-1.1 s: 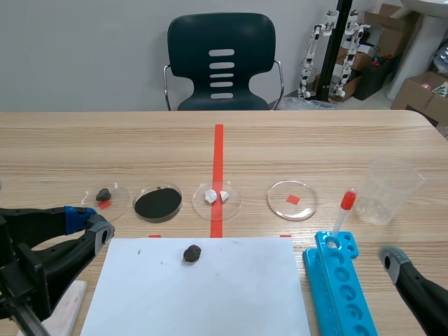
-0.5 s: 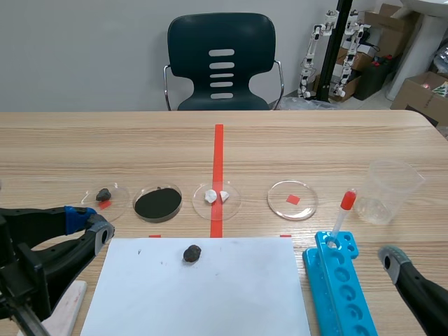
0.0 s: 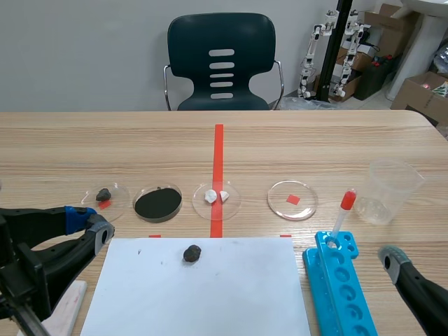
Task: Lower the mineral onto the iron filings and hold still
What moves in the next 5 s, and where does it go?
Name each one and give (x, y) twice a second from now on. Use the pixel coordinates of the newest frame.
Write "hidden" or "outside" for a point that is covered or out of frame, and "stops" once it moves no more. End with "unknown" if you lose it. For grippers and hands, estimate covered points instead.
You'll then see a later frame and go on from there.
dark gray mineral: (97, 221) (102, 213) (107, 204) hidden hidden hidden hidden hidden hidden hidden hidden
robot's left gripper: (96, 226) (96, 247) (109, 205) (160, 177) (171, 187) (166, 189) (164, 195) (163, 197) (163, 197) (163, 197) (161, 167)

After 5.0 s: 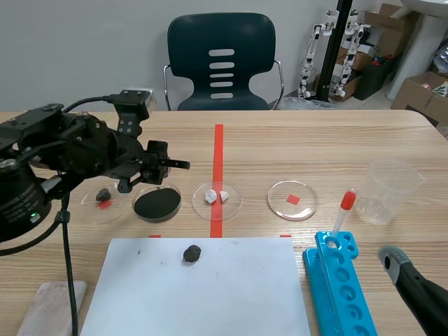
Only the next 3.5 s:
dark gray mineral: hidden (155, 155) (150, 223) (147, 263) (147, 259) stops
robot's left gripper: (161, 167) (156, 159) (147, 234) (149, 266) (149, 262) stops

